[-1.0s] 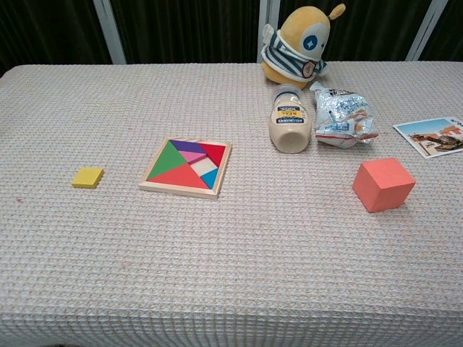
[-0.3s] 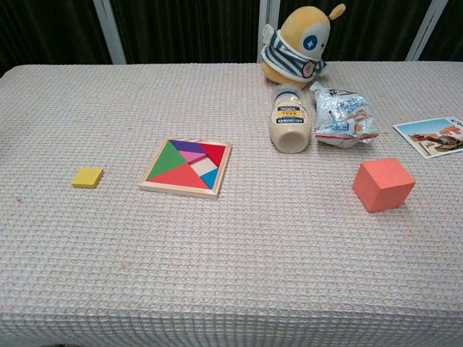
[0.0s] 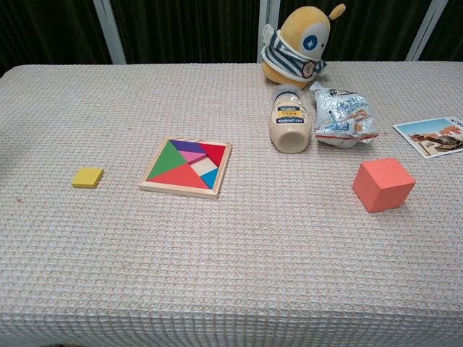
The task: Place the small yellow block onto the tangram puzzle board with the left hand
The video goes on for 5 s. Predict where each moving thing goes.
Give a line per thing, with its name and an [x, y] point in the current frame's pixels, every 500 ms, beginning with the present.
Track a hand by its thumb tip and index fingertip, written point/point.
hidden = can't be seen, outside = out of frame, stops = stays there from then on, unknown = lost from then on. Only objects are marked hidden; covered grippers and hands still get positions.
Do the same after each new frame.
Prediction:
small yellow square block: [88, 177] [88, 177] [88, 177] [88, 177] [88, 177] [88, 177] [88, 177] [88, 177] [92, 173] [126, 162] [174, 158]
left robot hand: outside [7, 187]/[45, 110] [45, 194]/[78, 134] [62, 198]/[90, 148] [72, 198]/[93, 159] [76, 193]/[93, 163] [78, 187]/[95, 162] [83, 188]/[97, 166] [88, 184]/[99, 163] [121, 172]/[133, 151] [169, 168]/[180, 147]

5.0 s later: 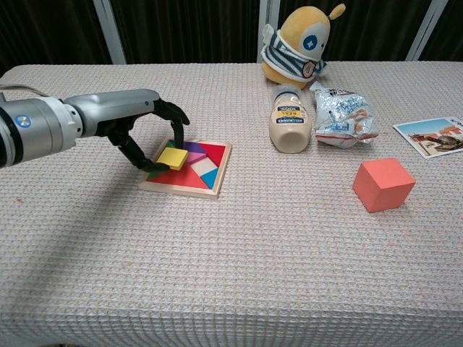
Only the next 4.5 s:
small yellow square block: [172, 158] [197, 156] [201, 160] [198, 161] [200, 159] [202, 159] [198, 159] [200, 162] [202, 164] [203, 166]
left robot hand: [168, 168]/[179, 147] [191, 166]/[205, 146] [193, 169]/[211, 152] [190, 169]/[209, 153] [192, 166]/[212, 151] [193, 167]/[213, 152] [189, 167]/[209, 153] [190, 170]/[212, 156] [191, 172]/[213, 159] [191, 165]/[233, 141]

